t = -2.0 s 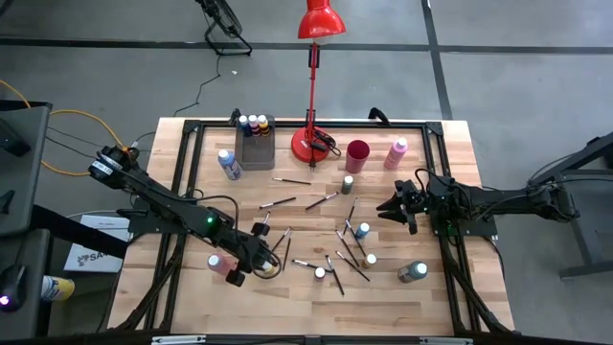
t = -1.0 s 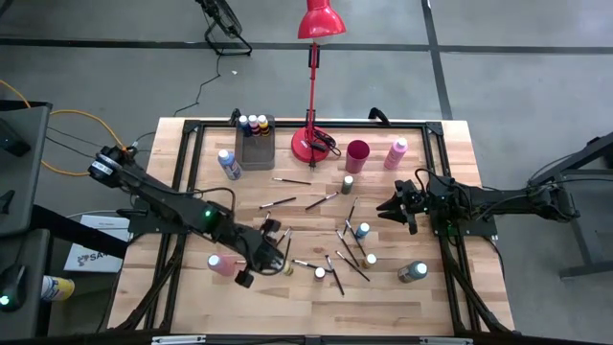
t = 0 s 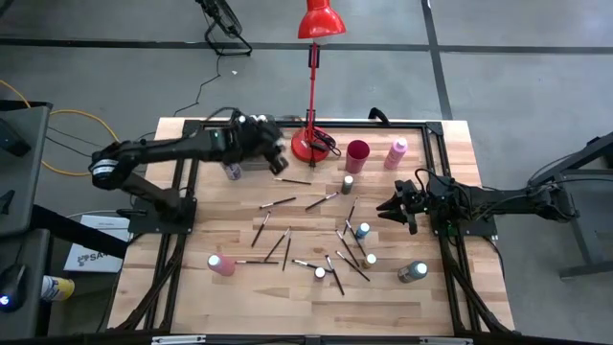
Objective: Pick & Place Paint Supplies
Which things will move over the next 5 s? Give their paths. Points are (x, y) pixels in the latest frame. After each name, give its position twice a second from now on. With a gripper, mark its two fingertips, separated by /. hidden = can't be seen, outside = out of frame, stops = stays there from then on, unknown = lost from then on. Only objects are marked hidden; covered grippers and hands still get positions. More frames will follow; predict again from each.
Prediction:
small yellow paint bottle: (277, 144) hidden hidden hidden hidden hidden hidden (244, 133) stops
robot's left gripper: (276, 137)/(281, 143) (255, 119)/(261, 122) (244, 126)/(250, 128) (241, 128)/(248, 129) (239, 128)/(247, 129) (237, 122)/(249, 125) (255, 119)/(264, 129) (294, 204)/(288, 218) (312, 257)/(302, 270) (319, 265)/(310, 278) (321, 265)/(313, 278)

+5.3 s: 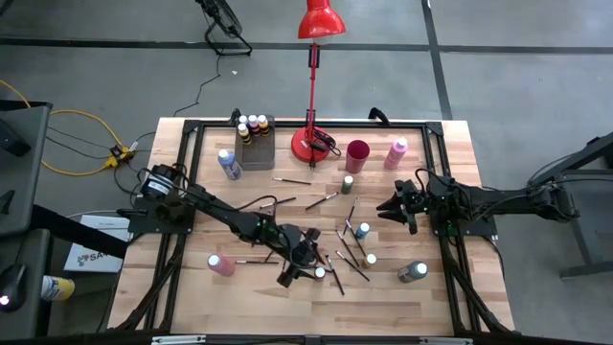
small red paint bottle: (319, 274) (319, 274) (319, 274) (319, 273) (318, 258) hidden hidden hidden hidden hidden hidden
robot's left gripper: (324, 266)/(316, 280) (326, 268)/(317, 281) (327, 268)/(319, 282) (325, 272)/(320, 279) (325, 260)/(321, 268) (298, 181)/(299, 188) (261, 134)/(266, 138) (256, 122)/(262, 124) (251, 123)/(258, 125) stops

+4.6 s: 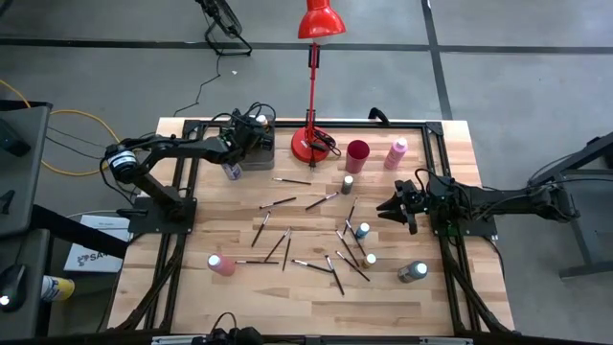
robot's left gripper: (250, 126)/(256, 127) (248, 124)/(255, 126) (249, 123)/(261, 126) (252, 115)/(264, 120) (279, 121)/(283, 129) (272, 169)/(272, 169) (253, 198)/(253, 198) (242, 198)/(242, 198) stops
robot's right gripper: (377, 215)/(376, 210) (377, 215)/(376, 210) (377, 215)/(376, 210) (377, 215)/(376, 210) (377, 215)/(376, 210) (377, 215)/(376, 210) (377, 215)/(376, 210) (377, 215)/(376, 210) (376, 210)/(375, 204) (375, 203)/(375, 199) (373, 200)/(375, 191)

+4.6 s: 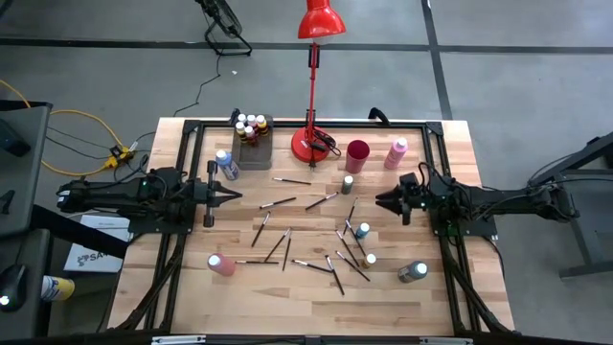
small green paint bottle: (347, 185) (347, 185) (347, 185) (347, 185) (347, 185) (347, 185) (346, 187) (345, 188) (334, 180) (324, 174) (323, 177)
robot's left gripper: (243, 196)/(243, 196) (243, 196)/(243, 196) (243, 195)/(243, 195) (243, 195)/(243, 195) (243, 195)/(243, 195) (243, 195)/(243, 195) (243, 195)/(243, 195) (243, 186)/(243, 186) (255, 170)/(256, 174) (291, 154)/(295, 170) (321, 160)/(323, 177)
robot's right gripper: (375, 202)/(375, 198) (372, 200)/(375, 189) (363, 198)/(368, 183) (355, 200)/(360, 185) (344, 196)/(351, 182) (341, 196)/(347, 184) (342, 192)/(345, 188) (342, 193)/(344, 189) (336, 193)/(338, 188) (321, 179)/(323, 173) (320, 184)/(321, 178)

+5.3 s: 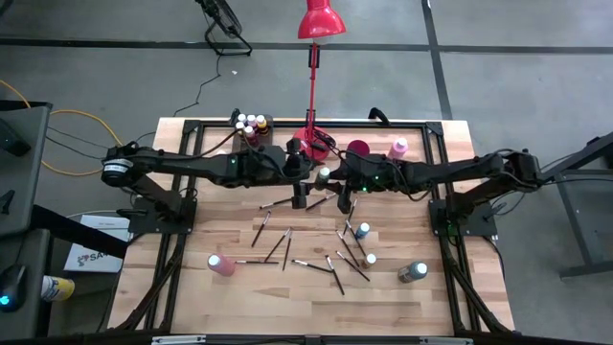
small green paint bottle: (323, 178) (322, 179) (317, 172) (299, 154) hidden hidden hidden hidden hidden hidden hidden
robot's left gripper: (324, 164)/(326, 181) (324, 165)/(326, 179) (324, 167)/(326, 175) (300, 143)/(304, 149) (269, 138)/(275, 141) (263, 123)/(269, 125) (261, 124)/(267, 126) (258, 118)/(265, 119) (260, 119)/(266, 121) stops
robot's right gripper: (320, 184)/(321, 178) (318, 185)/(318, 179) (318, 184)/(319, 177) (326, 190)/(332, 172) (328, 187)/(334, 168) (329, 180)/(336, 162) (329, 174)/(338, 157) stops

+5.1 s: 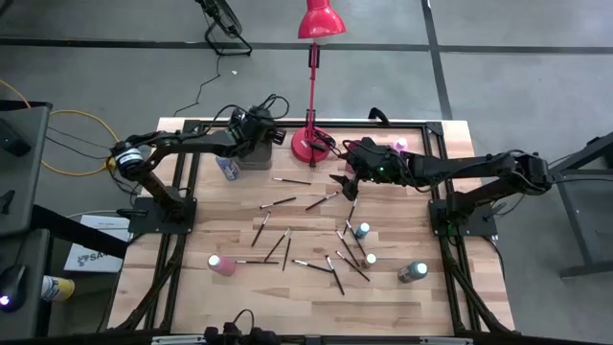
small blue paint bottle: (362, 231) (362, 231) (362, 231) (362, 231) (362, 231) (362, 231) (362, 231) (358, 230) (346, 207) (330, 180) (326, 183)
robot's left gripper: (260, 114)/(271, 119) (262, 120)/(268, 124) (272, 133)/(274, 135) (275, 136)/(277, 138) (275, 135)/(277, 138) (274, 136)/(276, 138) (275, 136)/(277, 139) (286, 142)/(288, 145) (302, 154)/(303, 168) (313, 161)/(314, 176) (322, 161)/(323, 176)
robot's right gripper: (330, 175)/(338, 158) (333, 177)/(341, 160) (371, 205)/(377, 188) (370, 234)/(371, 216) (365, 241)/(365, 222) (359, 241)/(360, 227) (358, 238)/(359, 231) (355, 239)/(356, 233) (343, 219)/(344, 213) (325, 191)/(326, 184) (321, 193)/(322, 186)

